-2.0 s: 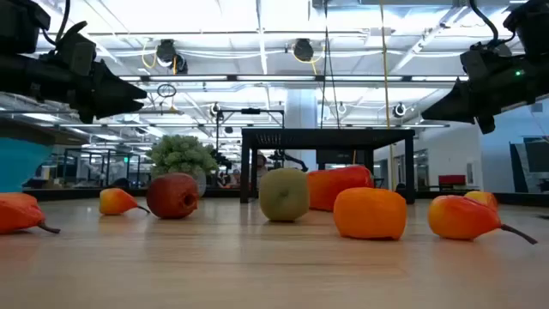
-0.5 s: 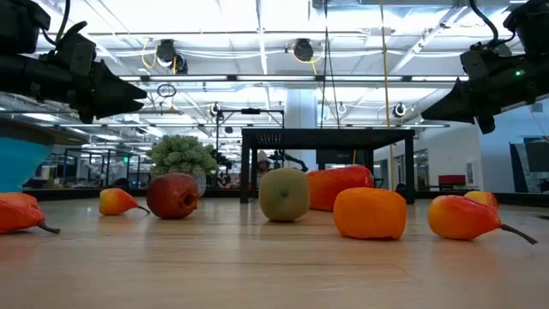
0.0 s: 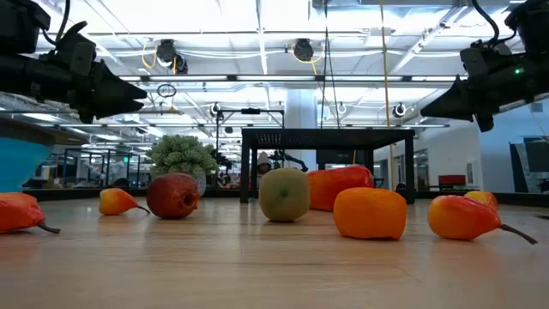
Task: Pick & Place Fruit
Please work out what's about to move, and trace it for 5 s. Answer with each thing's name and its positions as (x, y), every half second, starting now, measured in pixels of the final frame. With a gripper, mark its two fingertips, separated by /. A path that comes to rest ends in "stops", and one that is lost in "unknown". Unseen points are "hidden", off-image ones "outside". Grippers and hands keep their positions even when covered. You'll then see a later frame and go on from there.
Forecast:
robot's left gripper: (144, 107)/(147, 96) (144, 106)/(147, 96) (147, 52)/(140, 30) (167, 76)/(165, 58) (86, 100)/(83, 85) (79, 102)/(79, 88) (75, 108)/(83, 92) (60, 119)/(53, 113) (45, 139)/(14, 133) (26, 165)/outside (13, 177)/outside

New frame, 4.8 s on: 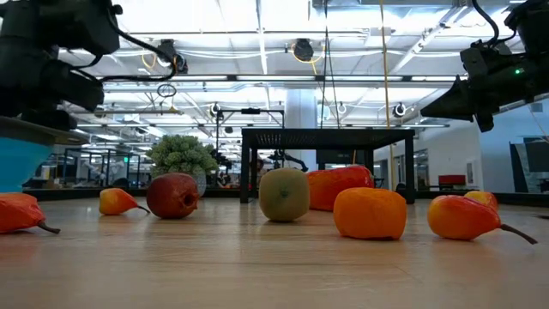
blue collapsible bowl: (10, 158) (8, 158) (24, 119) (67, 27) hidden hidden hidden hidden (292, 12) (288, 46) (277, 71)
robot's left gripper: (14, 175)/outside (5, 174)/(4, 174) (27, 129)/(27, 128) (84, 41)/(84, 41) outside outside outside outside (263, 27)/(263, 27) (257, 69)/(257, 69) (252, 86)/(252, 86)

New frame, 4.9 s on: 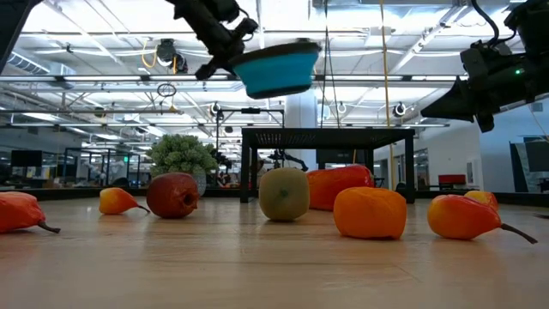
blue collapsible bowl: (276, 69) (279, 81) (281, 92) (283, 101) (285, 106) stops
robot's left gripper: (248, 82)/(248, 82) (250, 104)/(250, 104) (250, 108)/(250, 108) (255, 110)/(255, 110) (257, 115)/(257, 115) (257, 115)/(258, 114) (254, 117)/(264, 109) (236, 112)/(250, 101) (184, 86)/(199, 80) (185, 65)/(188, 64) (202, 59)/(202, 59)
robot's right gripper: (423, 115)/(423, 115) (424, 118)/(424, 118) (425, 122)/(425, 122) (425, 122)/(425, 122) (425, 122)/(425, 122) (425, 122)/(425, 122) (425, 122)/(425, 122) (425, 122)/(425, 122) (425, 121)/(425, 121) (424, 118)/(424, 118) (416, 101)/(416, 101)

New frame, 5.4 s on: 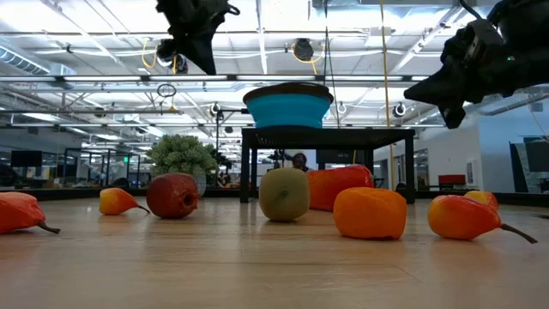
robot's left gripper: (215, 75)/(215, 75) (199, 76)/(199, 75) (165, 86)/(165, 86) (151, 96)/(151, 96) (147, 83)/(147, 83) (123, 47)/(123, 47) (115, 56)/(114, 55) (111, 62)/(110, 61) stops
robot's right gripper: (404, 97)/(404, 97) (388, 83)/(388, 83) (359, 68)/(359, 68) (344, 95)/(344, 95) (336, 103)/(336, 105) (335, 101)/(336, 112) (332, 99)/(334, 110) (329, 97)/(337, 113) (333, 109)/(348, 130) (333, 110)/(346, 131) (334, 138)/(344, 152)

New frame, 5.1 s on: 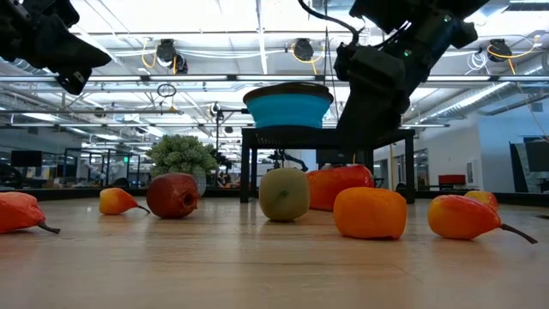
large red pepper: (335, 188) (335, 188) (330, 158) (325, 125) (320, 92) (320, 62) (320, 31) (317, 12) (309, 13) (290, 56) (287, 85)
robot's right gripper: (335, 141)/(345, 154) (324, 172)/(336, 177) (326, 190)/(339, 192) (331, 191)/(338, 194) (321, 89)/(323, 113) outside outside (312, 12)/(328, 17) (301, 13)/(317, 19) (281, 56)/(296, 61) (281, 87)/(295, 90)

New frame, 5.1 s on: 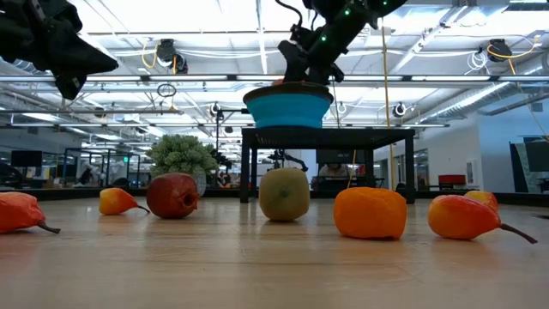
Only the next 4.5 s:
robot's left gripper: (118, 68)/(117, 66) (118, 68)/(117, 66) (118, 68)/(117, 66) (118, 68)/(117, 66) (117, 69)/(116, 67) (116, 68)/(115, 66) (116, 66)/(116, 64) (117, 66)/(116, 64) (121, 59)/(121, 56) (144, 57)/(144, 55)
robot's right gripper: (283, 91)/(296, 94) (281, 91)/(294, 95) (280, 90)/(295, 95) (287, 64)/(296, 68) (288, 37)/(289, 38) (308, 22)/(308, 23) (415, 34)/(415, 34) (434, 76)/(433, 76) (467, 136)/(467, 136) (507, 136)/(507, 136)

